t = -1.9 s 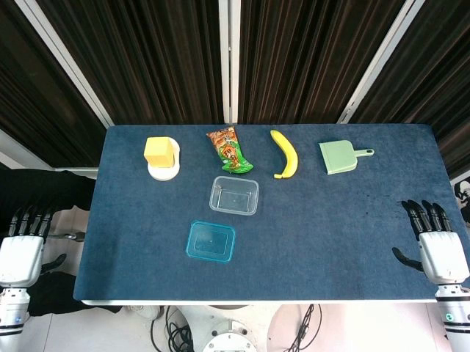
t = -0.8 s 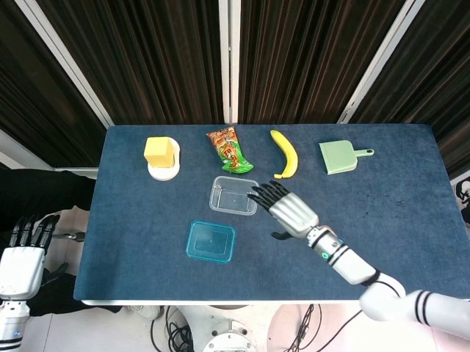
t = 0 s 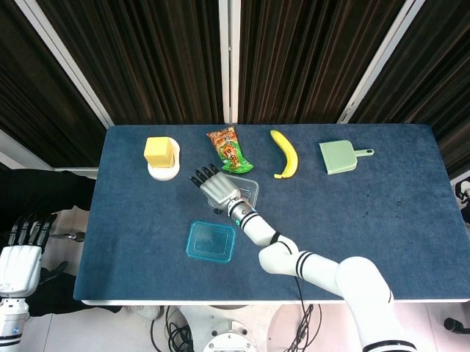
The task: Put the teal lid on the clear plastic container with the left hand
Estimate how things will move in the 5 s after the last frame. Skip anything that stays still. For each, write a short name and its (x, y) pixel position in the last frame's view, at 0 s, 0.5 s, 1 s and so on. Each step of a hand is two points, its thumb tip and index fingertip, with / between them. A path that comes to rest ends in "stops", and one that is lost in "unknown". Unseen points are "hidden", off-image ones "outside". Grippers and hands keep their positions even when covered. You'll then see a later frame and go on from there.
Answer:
teal lid: (211, 241) (211, 241) (211, 241) (211, 241) (211, 241) (211, 241) (213, 242) (214, 236) (221, 214) (236, 194) (236, 192)
left robot hand: (67, 263)/(56, 215) (75, 263)/(69, 214) (147, 268)/(171, 227) (171, 268)/(195, 227) (193, 263)/(214, 223) (200, 257)/(216, 220) (203, 256)/(218, 222) (198, 252)/(217, 214) (202, 228)/(229, 190) (218, 204)/(245, 172) (221, 203)/(244, 171)
right robot hand: (214, 212)/(190, 178) (213, 213)/(188, 180) (286, 208)/(266, 166) (340, 221)/(335, 174) (377, 230)/(382, 180) (382, 233)/(390, 184) (384, 234)/(393, 184) (387, 236)/(395, 186) (393, 241)/(405, 191) (398, 244)/(411, 194) (396, 243)/(409, 193)

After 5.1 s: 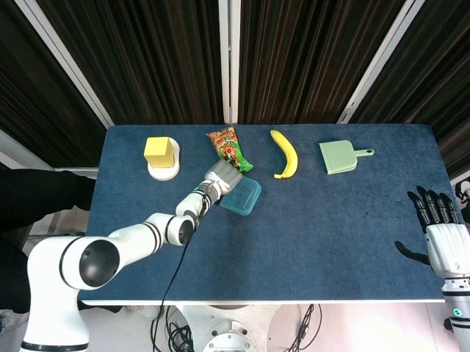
left robot hand: (221, 203)/(243, 171) (220, 202)/(243, 169) (221, 202)/(243, 169) (220, 204)/(241, 170) (220, 205)/(241, 170) (219, 214)/(245, 176) (220, 219)/(246, 182) (220, 219)/(245, 182) (217, 219)/(242, 180) (197, 233)/(221, 197) (199, 235)/(222, 199)

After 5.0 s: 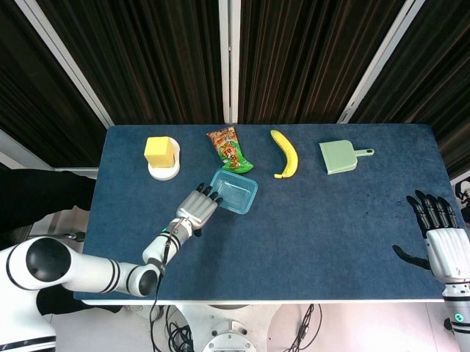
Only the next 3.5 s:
left robot hand: (199, 235)/(222, 199) (206, 237)/(231, 200) (217, 239)/(244, 204) (219, 241)/(245, 207) (218, 237)/(243, 201) (206, 233)/(229, 195) (198, 234)/(219, 196) (199, 235)/(220, 197)

